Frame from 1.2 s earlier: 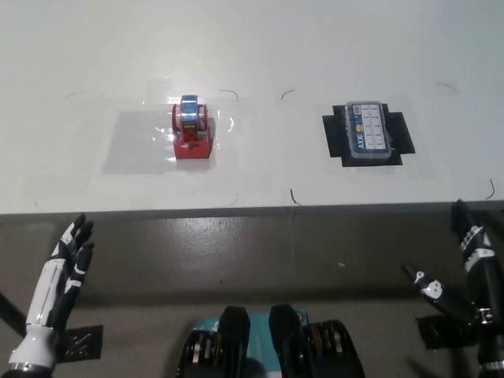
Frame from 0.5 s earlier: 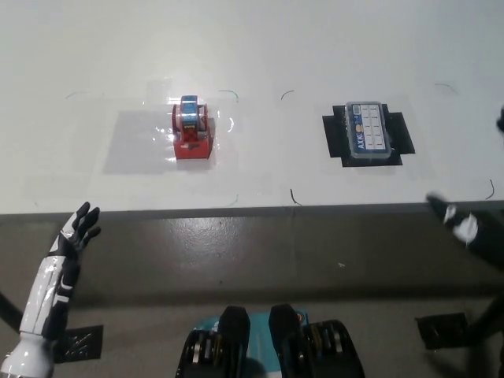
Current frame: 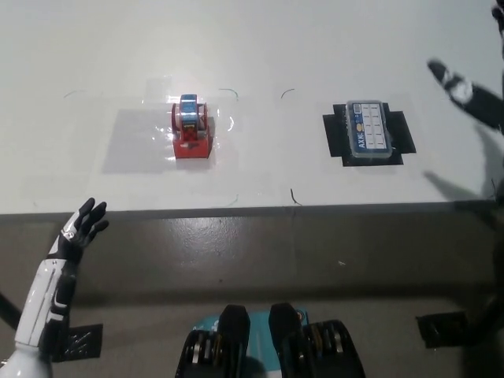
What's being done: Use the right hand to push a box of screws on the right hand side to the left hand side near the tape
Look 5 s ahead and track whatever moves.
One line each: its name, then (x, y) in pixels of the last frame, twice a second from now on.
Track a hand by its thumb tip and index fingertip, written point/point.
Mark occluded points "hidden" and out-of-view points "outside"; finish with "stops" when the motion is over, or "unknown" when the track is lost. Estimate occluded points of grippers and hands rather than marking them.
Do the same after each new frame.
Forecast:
clear plastic screw box: (368, 130) (368, 130) (368, 130) (368, 130) (367, 130) (357, 130) (327, 133) (295, 140) (263, 148) (243, 152) (234, 153)
left hand: (71, 276)/(92, 199) (73, 280)/(95, 203) (72, 280)/(94, 204) (70, 280)/(94, 203) (67, 277)/(93, 197) (65, 274)/(92, 193) (62, 269)/(89, 187) (58, 267)/(86, 183) (54, 265)/(85, 179) (51, 263)/(84, 175) (50, 260)/(84, 172)
right hand: (431, 63)/(498, 0) (396, 26)/(446, 2) (383, 62)/(430, 20) (384, 103)/(429, 72) (366, 112)/(412, 85) (336, 110)/(382, 86) (309, 110)/(355, 88) (282, 111)/(326, 94) (253, 117)/(295, 100) (237, 117)/(278, 105) (238, 109)/(275, 110)

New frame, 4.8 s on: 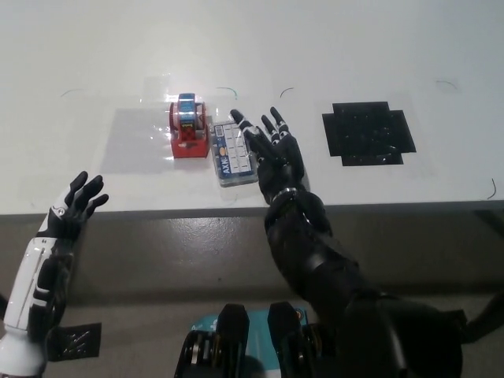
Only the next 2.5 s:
left hand: (50, 261)/(84, 172) (50, 260)/(84, 172) (53, 259)/(87, 173) (58, 257)/(91, 175) (63, 226)/(87, 156) (66, 212)/(80, 156)
right hand: (233, 112)/(272, 109) (244, 104)/(278, 113) (267, 81)/(324, 61) (376, 87)/(450, 54) (446, 238)/(502, 193) (400, 278)/(450, 220)

